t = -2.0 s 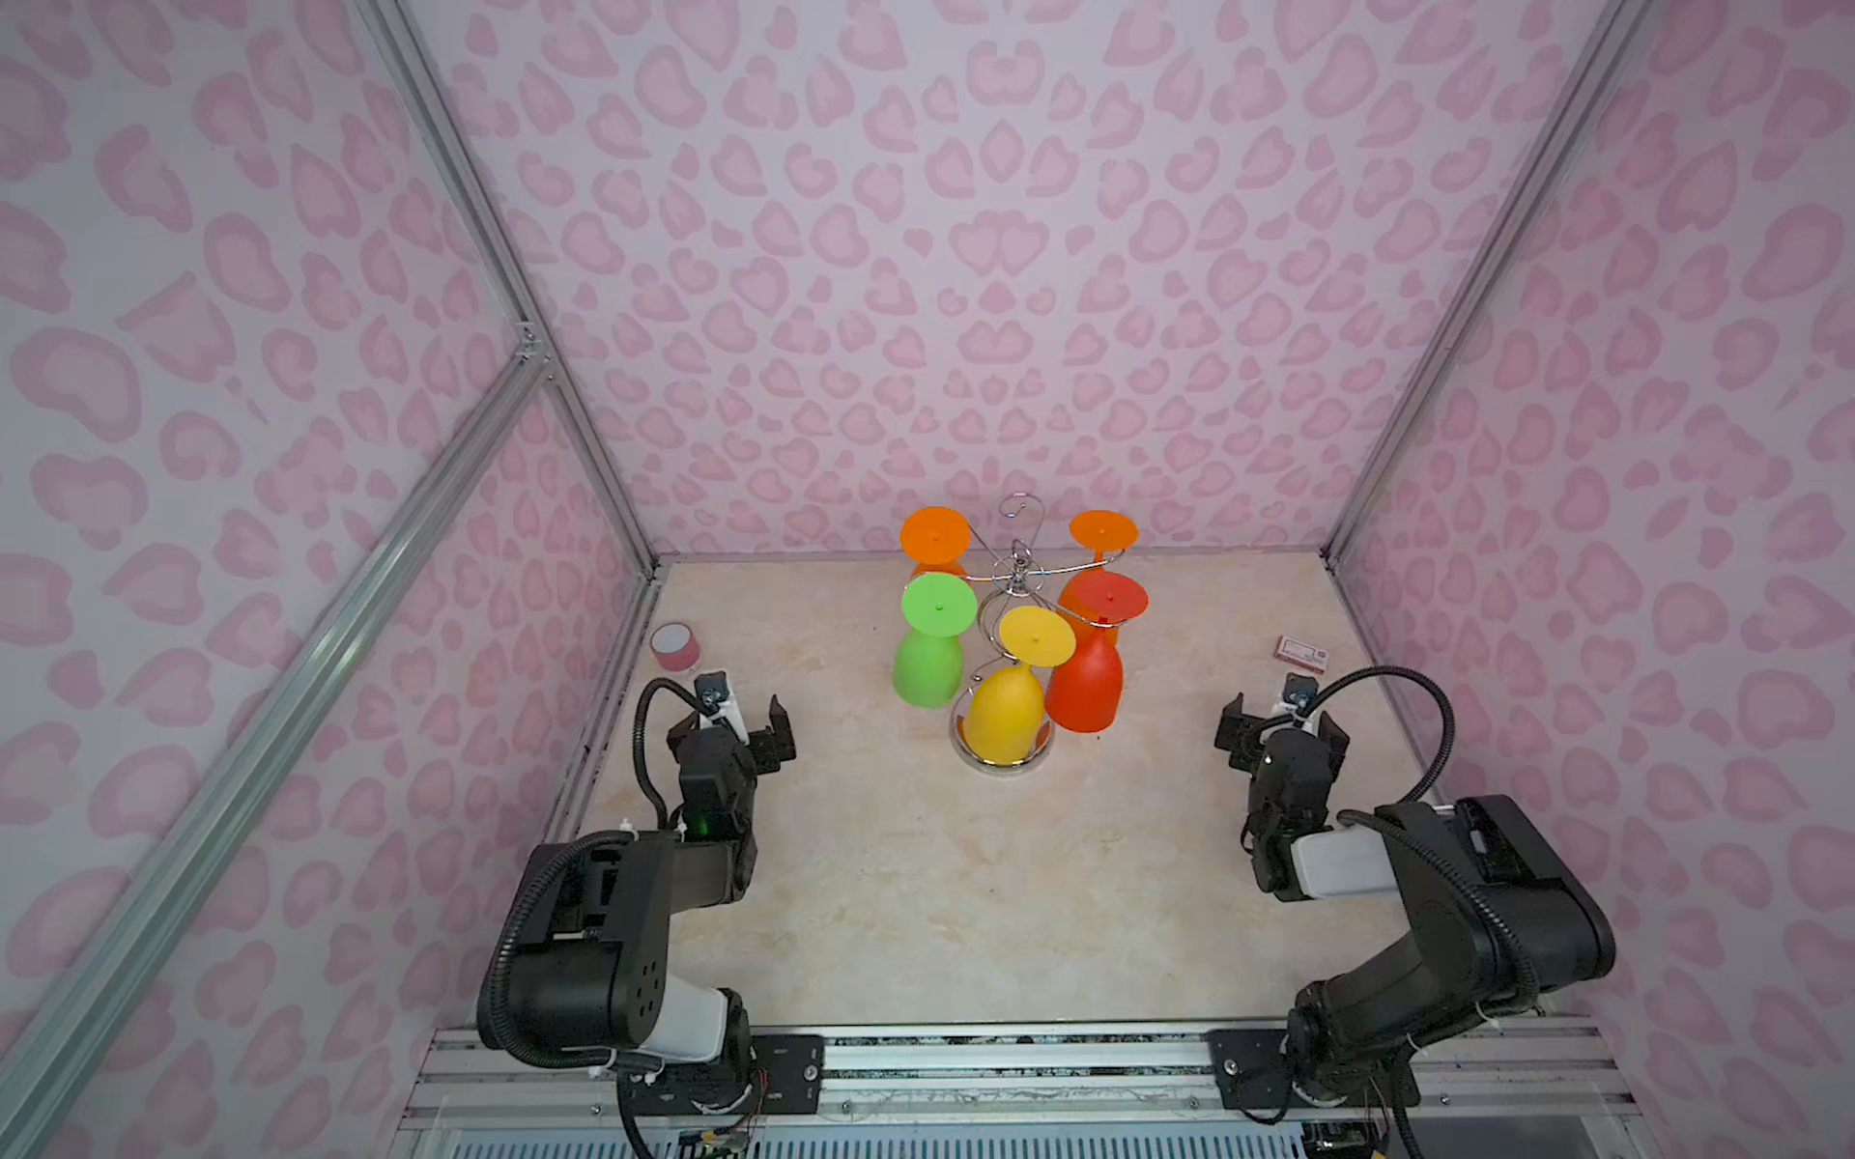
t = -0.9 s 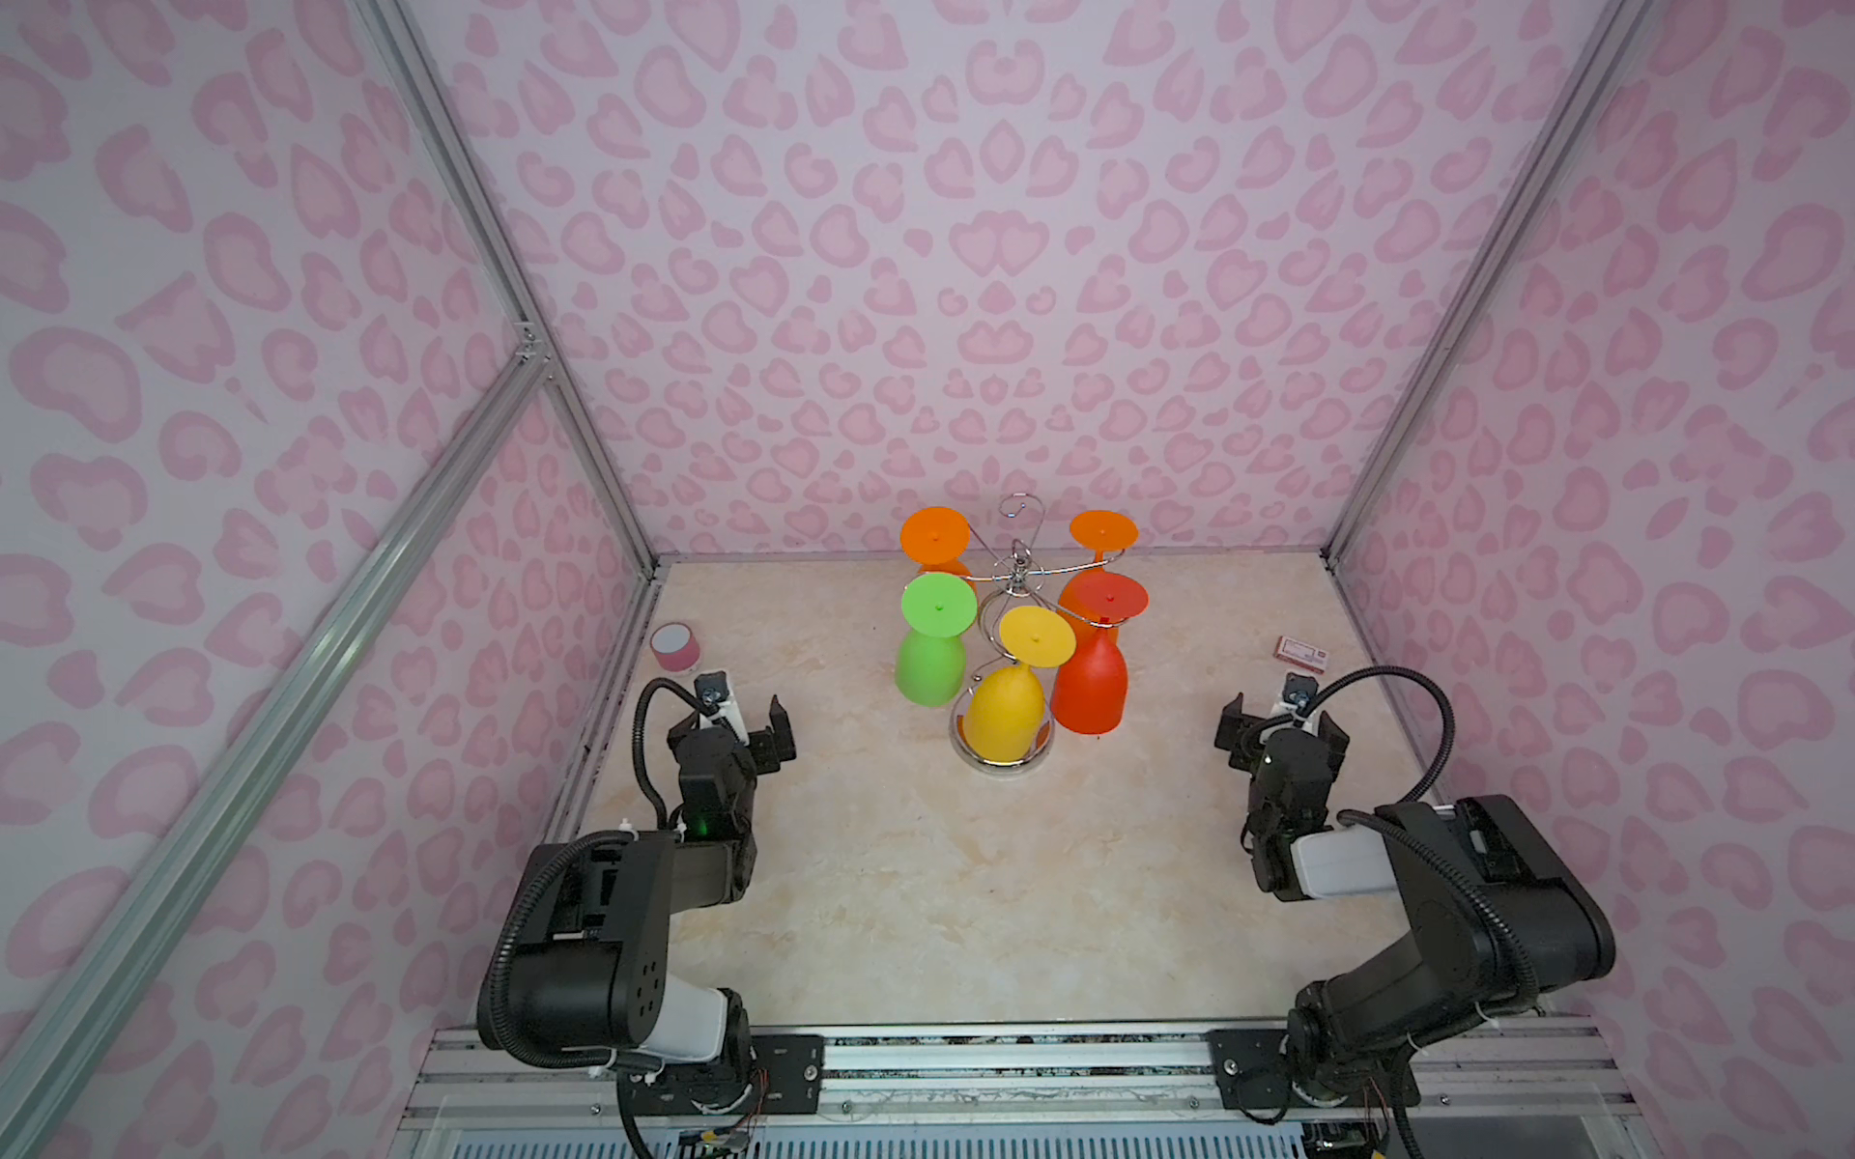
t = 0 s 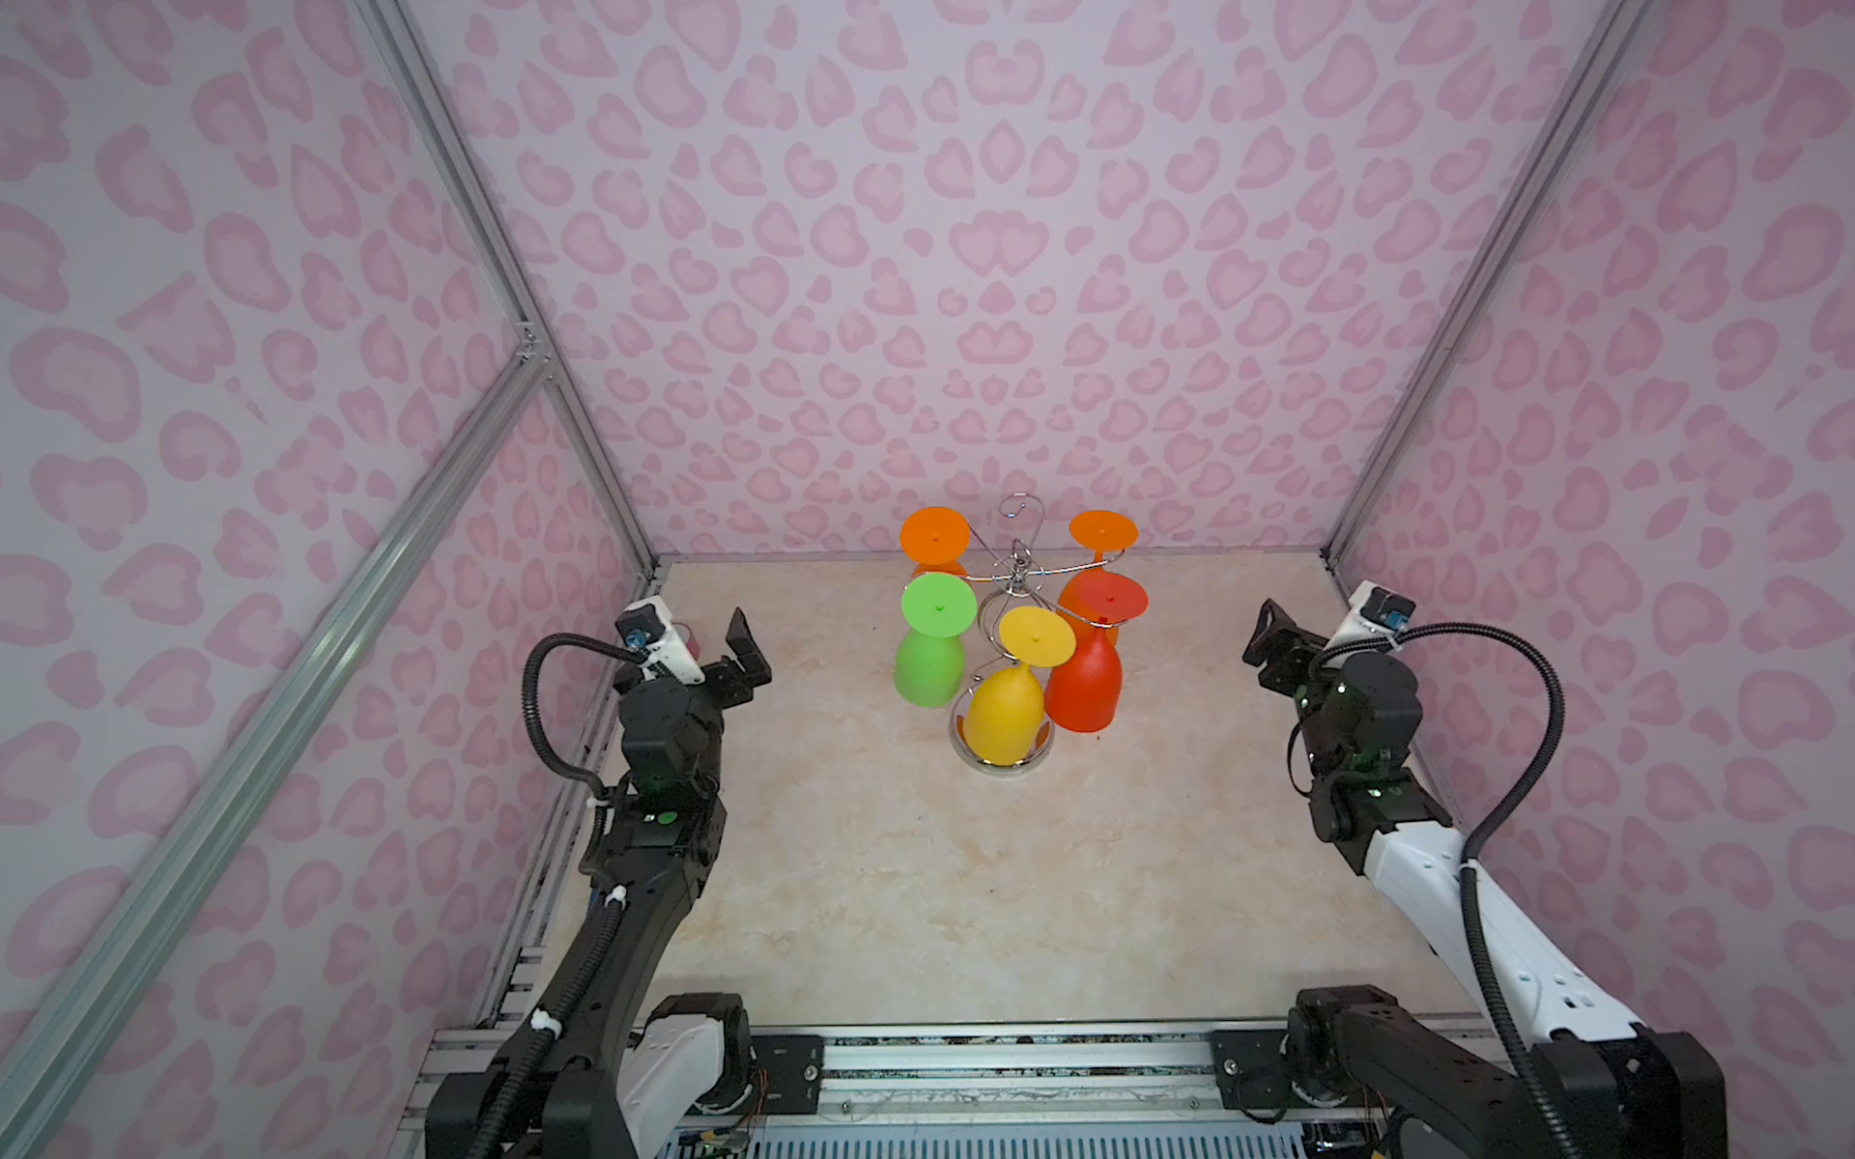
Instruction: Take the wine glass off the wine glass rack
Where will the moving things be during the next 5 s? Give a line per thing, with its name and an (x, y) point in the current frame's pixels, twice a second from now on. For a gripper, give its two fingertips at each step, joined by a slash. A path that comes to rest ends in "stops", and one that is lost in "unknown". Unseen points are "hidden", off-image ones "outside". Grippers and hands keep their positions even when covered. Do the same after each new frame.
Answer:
robot's left gripper: (661, 637)/(741, 613) (710, 628)/(779, 611) (724, 636)/(790, 620) stops
robot's right gripper: (1269, 604)/(1335, 629) (1225, 522)/(1241, 558) (1140, 502)/(1148, 533) (1122, 508)/(1127, 528) (1123, 510)/(1127, 522) (1122, 522)/(1123, 525) (1125, 517)/(1125, 518) (1137, 508)/(1137, 509) (1149, 518)/(1149, 519) (1132, 527)/(1132, 528) (1103, 512)/(1103, 513)

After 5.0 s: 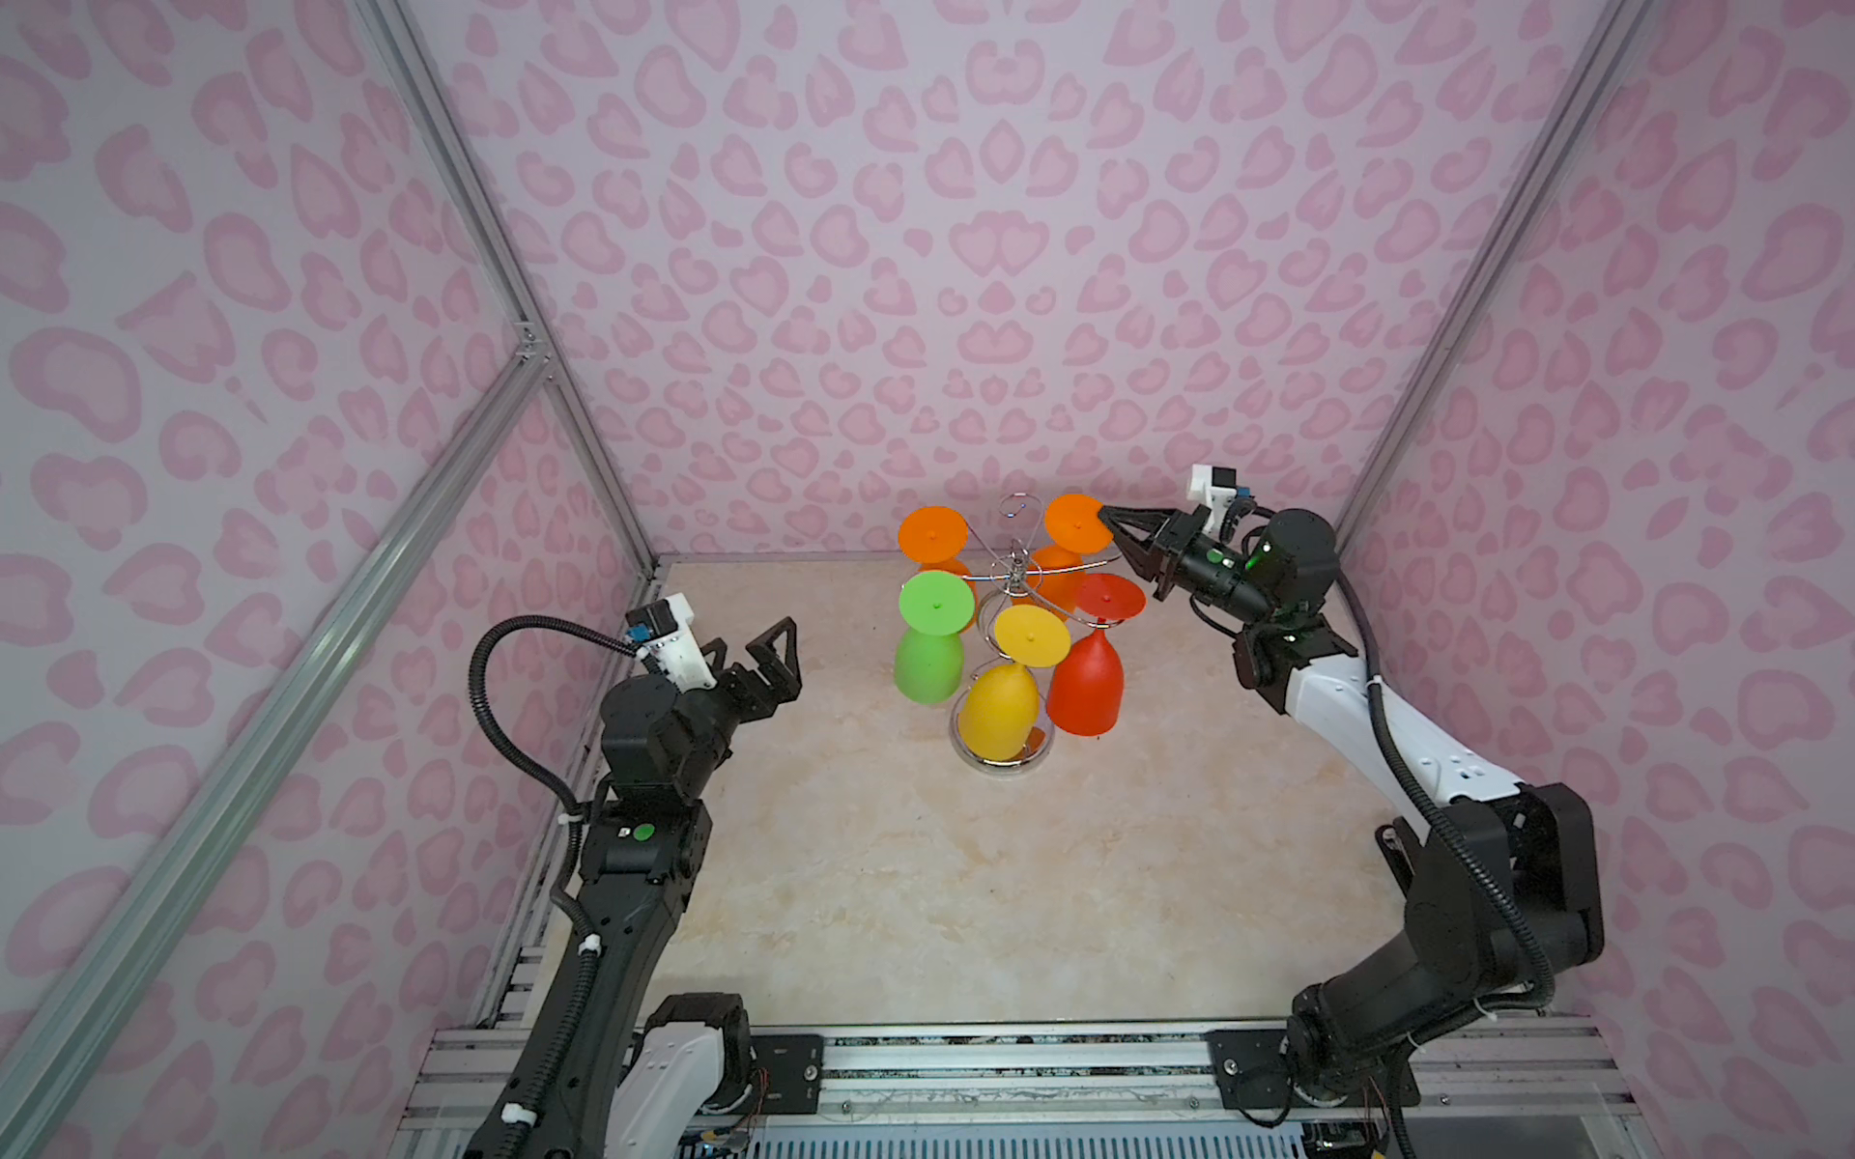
orange wine glass: (1064, 559) (1093, 537) (1149, 519) (1231, 493) (1200, 485) (1104, 504) (1058, 516) (1046, 524) (1032, 518) (1017, 542) (1017, 620)
robot's left gripper: (724, 641)/(790, 623) (725, 645)/(791, 626) (727, 640)/(793, 624) (767, 577)/(822, 580) (925, 512)/(944, 560) (982, 514)/(983, 569) (993, 504)/(985, 552) (992, 541)/(990, 552) (990, 549)/(989, 552) (978, 582)/(977, 586) (984, 664)/(985, 668)
robot's right gripper: (1103, 511)/(1103, 511) (1109, 484)/(1109, 485) (1205, 480)/(1205, 481) (1316, 475)/(1316, 475) (1282, 484)/(1281, 484) (1206, 513)/(1205, 513) (1178, 519)/(1177, 519) (1181, 500)/(1179, 500) (1191, 503)/(1167, 497) (1268, 507)/(1251, 505) (1273, 572)/(1299, 584)

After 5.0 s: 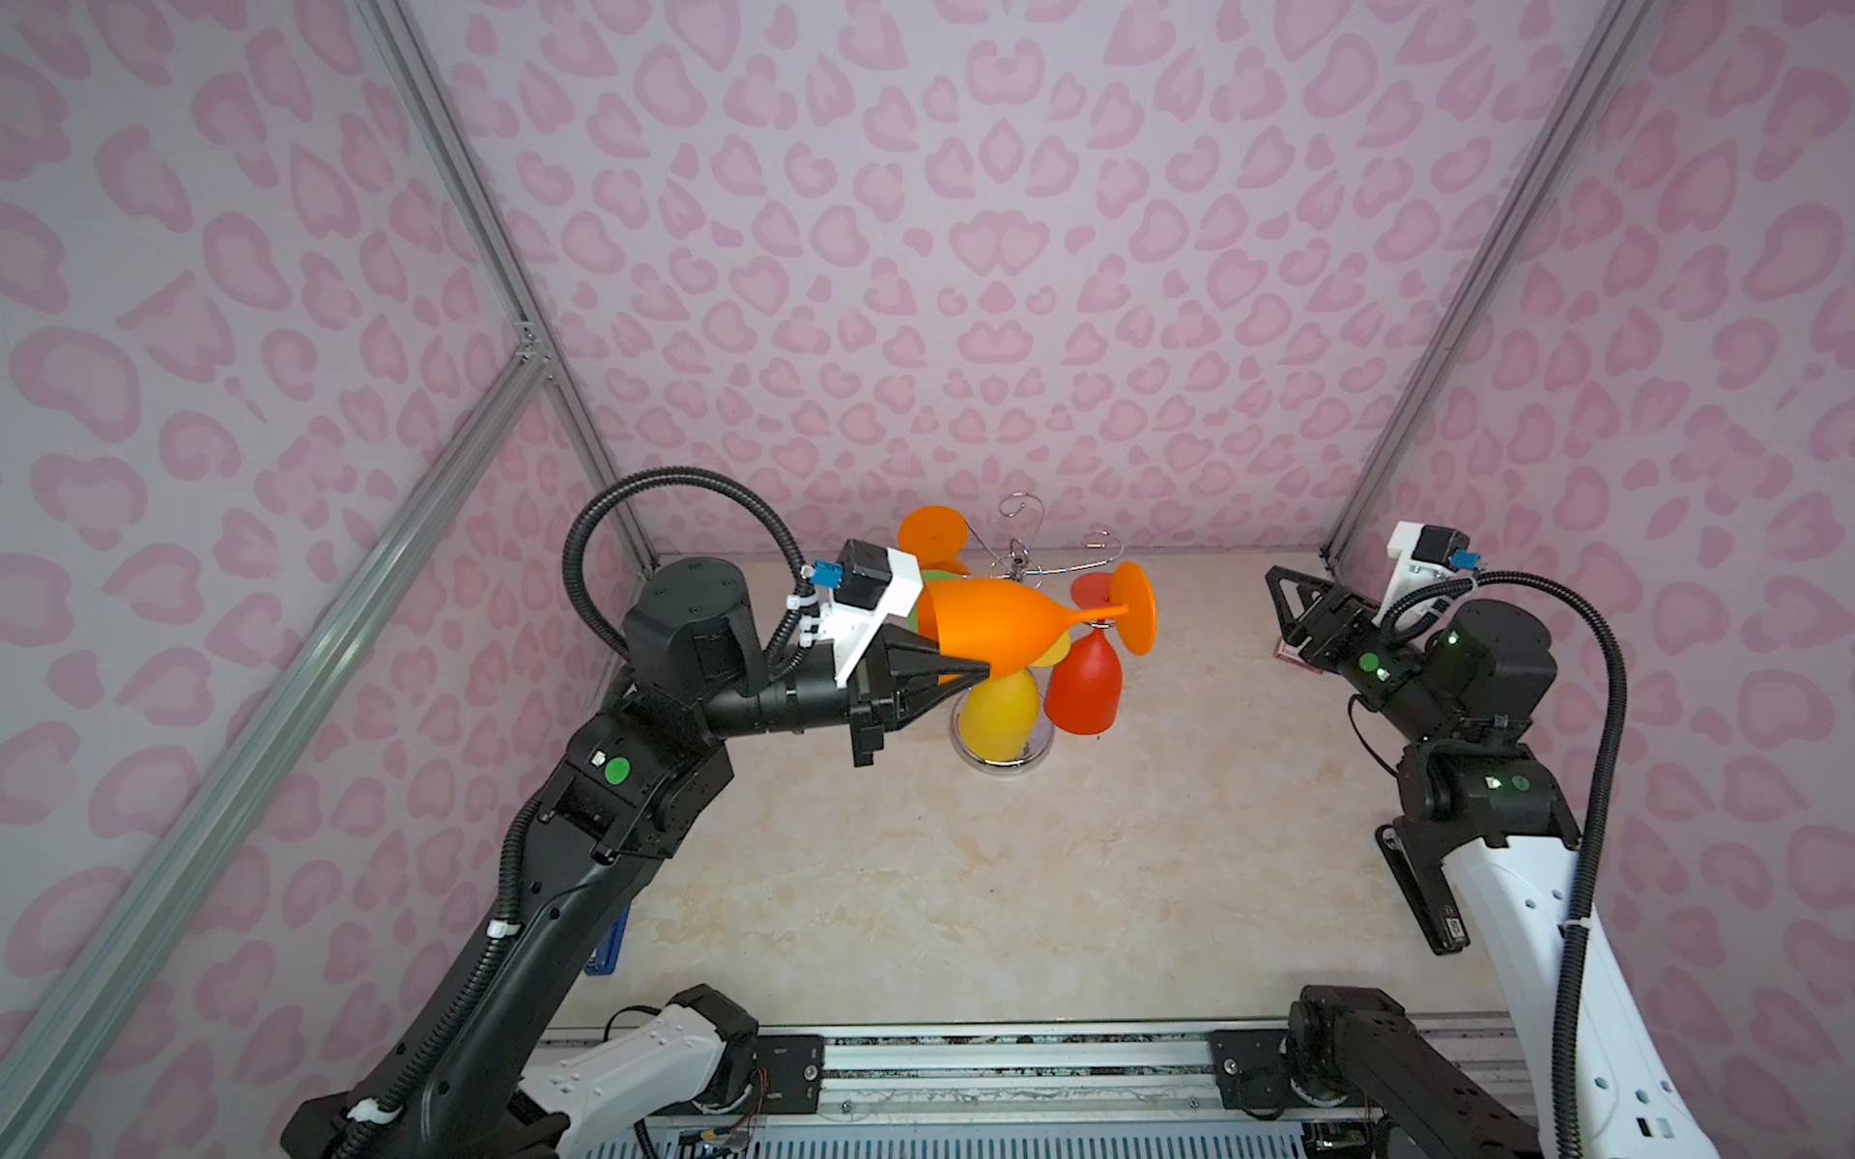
orange wine glass: (1017, 620) (1014, 800) (999, 826) (988, 840) stops
robot's left gripper: (984, 665)/(985, 669) (979, 827)/(980, 831) (999, 878)/(1001, 882) (1000, 873)/(1001, 877) (997, 859)/(1008, 880) (993, 819)/(1023, 878) (924, 712)/(980, 781) (728, 609)/(840, 625) (728, 596)/(839, 605) stops
robot's right gripper: (1273, 572)/(1299, 584) (1275, 628)/(1304, 645) (1268, 642)/(1297, 660) (1273, 650)/(1302, 668) (1273, 650)/(1301, 668) (1274, 641)/(1304, 661) (1259, 606)/(1278, 625) (1151, 582)/(1163, 600) (1133, 578)/(1143, 594) (1123, 578)/(1127, 588) (1127, 577)/(1127, 578)

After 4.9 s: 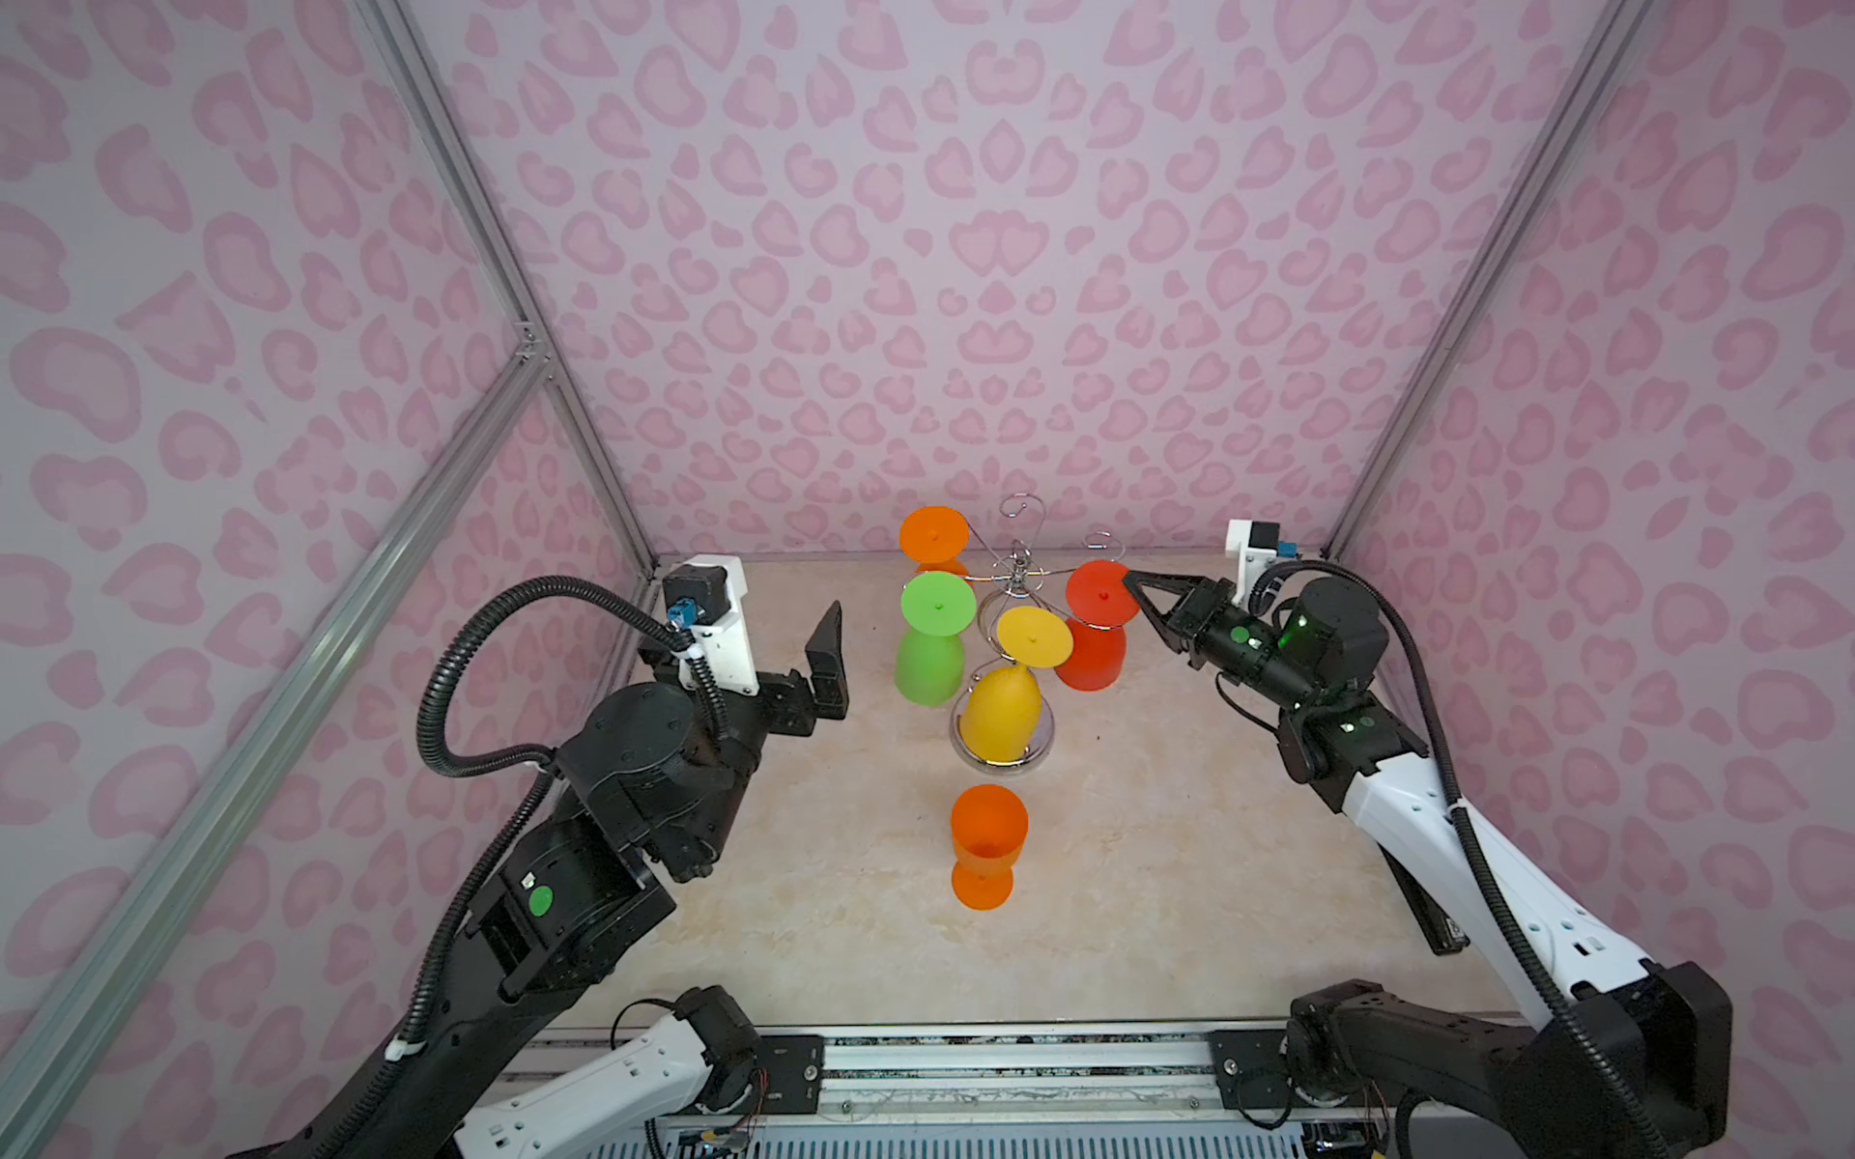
red wine glass: (1093, 632) (1098, 629) (1103, 631) (1084, 639) (1074, 639) (1069, 638) (1074, 628) (1082, 625) (1086, 618) (1110, 610) (1218, 608)
robot's right gripper: (1126, 578)/(1127, 579) (1134, 577)/(1134, 577) (1151, 574)/(1151, 574) (1126, 583)/(1125, 583) (1095, 576)/(1095, 576) (1096, 569)/(1096, 570) (1106, 558)/(1106, 558) (1106, 557)/(1106, 558) (1105, 546)/(1105, 546) (1139, 540)/(1139, 541) (1258, 556)/(1258, 557)

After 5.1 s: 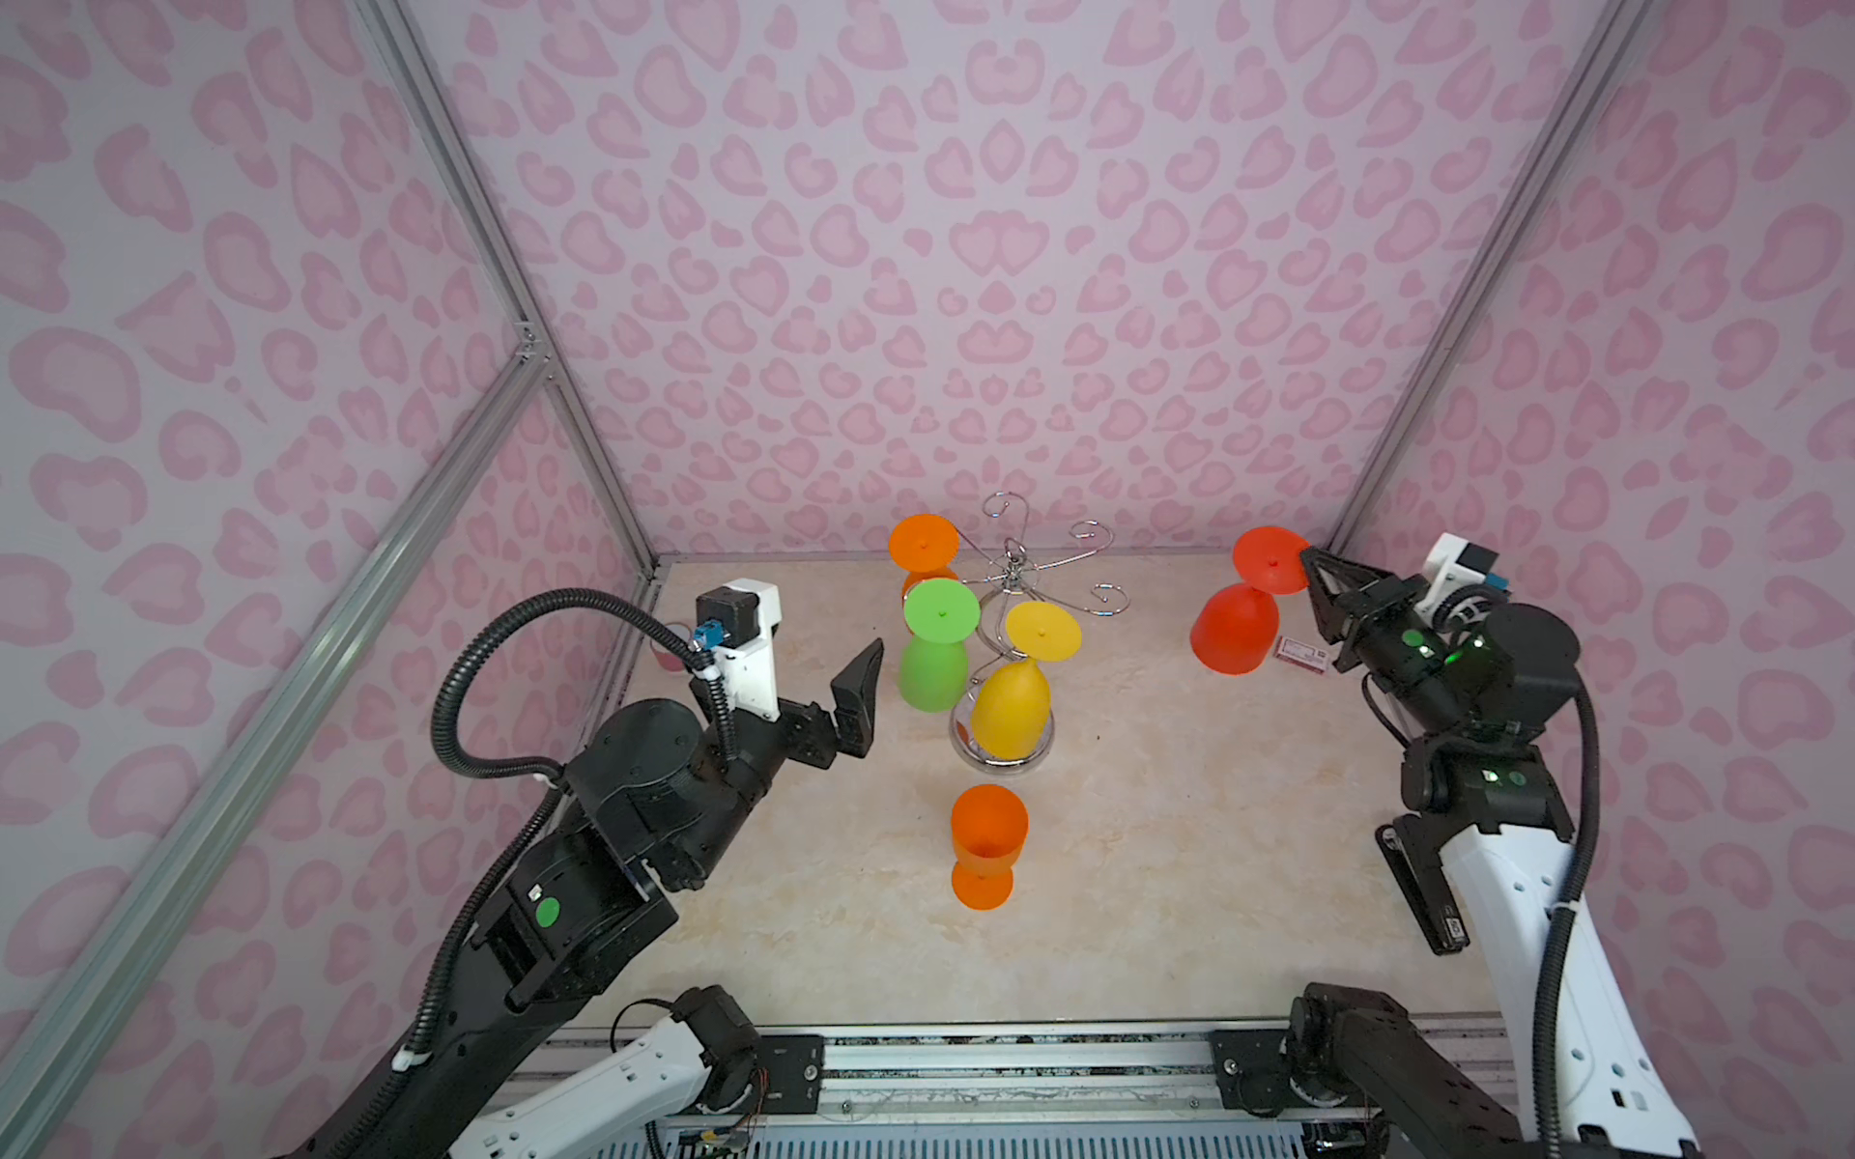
red wine glass: (1243, 608) (1294, 509) (1234, 496) (1186, 515) (1157, 522) (1132, 524) (1111, 519) (1116, 546) (1100, 537) (1104, 690) (1104, 796)
robot's left gripper: (783, 618)/(883, 644) (968, 584)/(1018, 644) (1060, 534)/(1053, 606) (1075, 505)/(1061, 564) (1075, 511)/(1058, 555) (1068, 526)/(1060, 542) (1060, 540)/(1058, 542) (1056, 573)/(1054, 577) (1066, 555)/(1067, 559) (1078, 718)/(1079, 723) (1110, 818)/(1111, 823)
robot's right gripper: (1305, 551)/(1305, 552) (1422, 479)/(1422, 479) (1383, 502)/(1381, 501) (1331, 514)/(1329, 513) (1292, 514)/(1291, 514) (1270, 514)/(1269, 514) (1281, 516)/(1248, 513) (1356, 530)/(1370, 540) (1335, 604)/(1360, 622) (1335, 624)/(1358, 643) (1346, 645)/(1367, 666)

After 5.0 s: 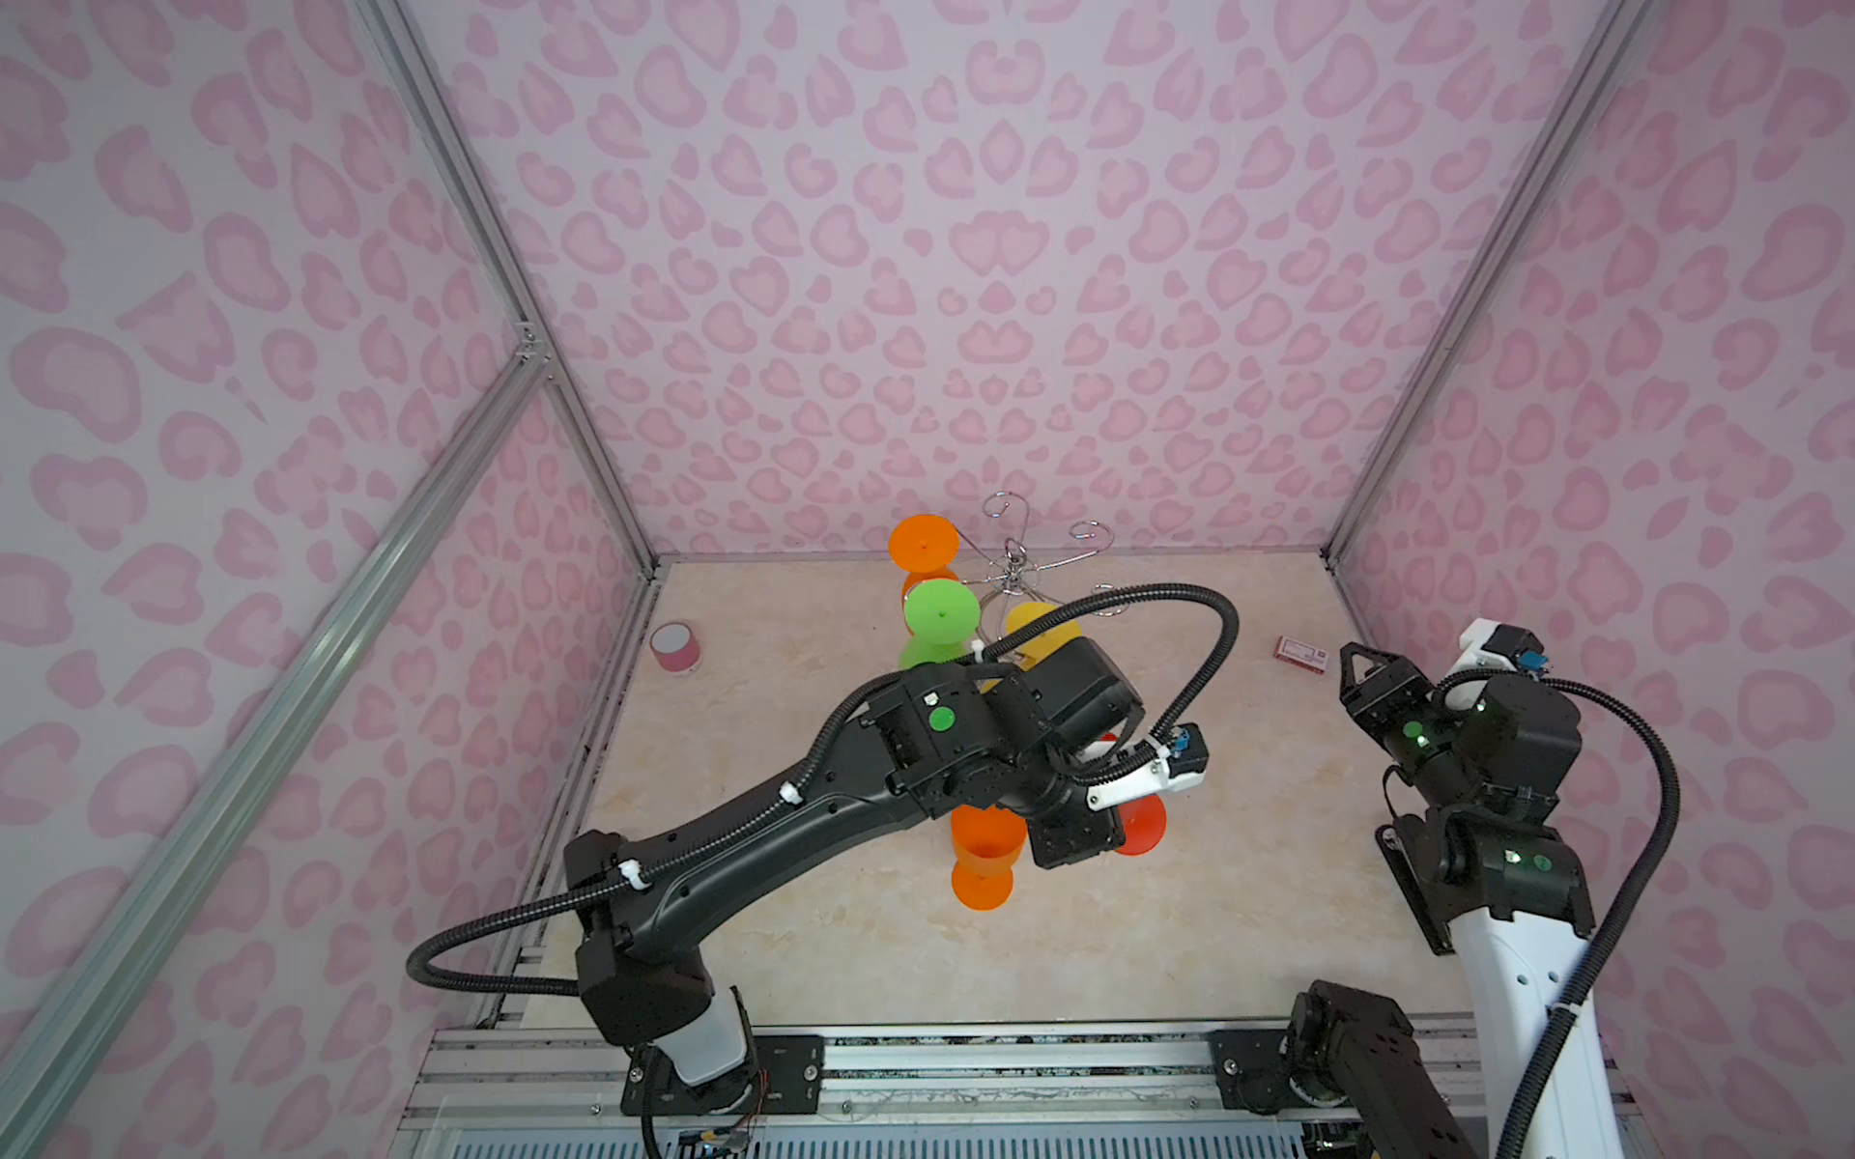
yellow wine glass: (1017, 690) (1017, 690) (1017, 690) (1017, 690) (1017, 690) hidden (1017, 690) (1017, 690) (1017, 690) (1018, 687) (1032, 655)
robot's left gripper: (1110, 820)/(1111, 825) (1116, 842)/(1118, 847) (1113, 846)/(1114, 851) (1110, 839)/(1117, 860) (1120, 770)/(1142, 829) (968, 647)/(1016, 686) (855, 597)/(903, 606) (837, 594)/(883, 594) stops
robot's right gripper: (1347, 647)/(1368, 668) (1357, 666)/(1376, 688) (1360, 667)/(1378, 690) (1356, 669)/(1375, 692) (1355, 668)/(1373, 690) (1336, 639)/(1349, 658) (1169, 631)/(1176, 643) (1097, 626)/(1103, 638) (1077, 612)/(1080, 625) (1060, 619)/(1062, 628) (1061, 618)/(1061, 618)

